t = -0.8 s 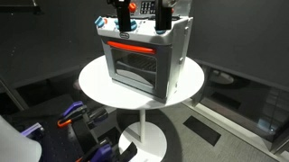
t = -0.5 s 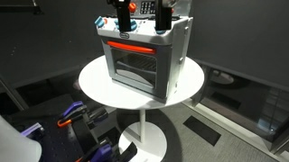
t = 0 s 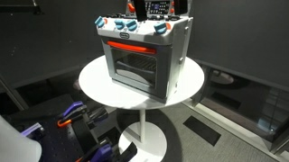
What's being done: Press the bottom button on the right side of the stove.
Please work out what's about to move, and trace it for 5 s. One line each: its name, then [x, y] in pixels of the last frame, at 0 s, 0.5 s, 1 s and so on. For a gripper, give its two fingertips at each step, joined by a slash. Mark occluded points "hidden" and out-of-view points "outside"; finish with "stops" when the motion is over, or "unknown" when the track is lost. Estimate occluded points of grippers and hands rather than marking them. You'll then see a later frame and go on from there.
black two-finger robot gripper: [142, 20]/[181, 13] [154, 9]/[184, 1] [162, 5]/[188, 2] [166, 6]/[189, 5] [168, 7]/[189, 7] [169, 8]/[190, 8] [170, 9]/[190, 9] [171, 10]/[191, 9] [169, 11]/[189, 11] [161, 10]/[182, 10] [153, 9]/[174, 8]

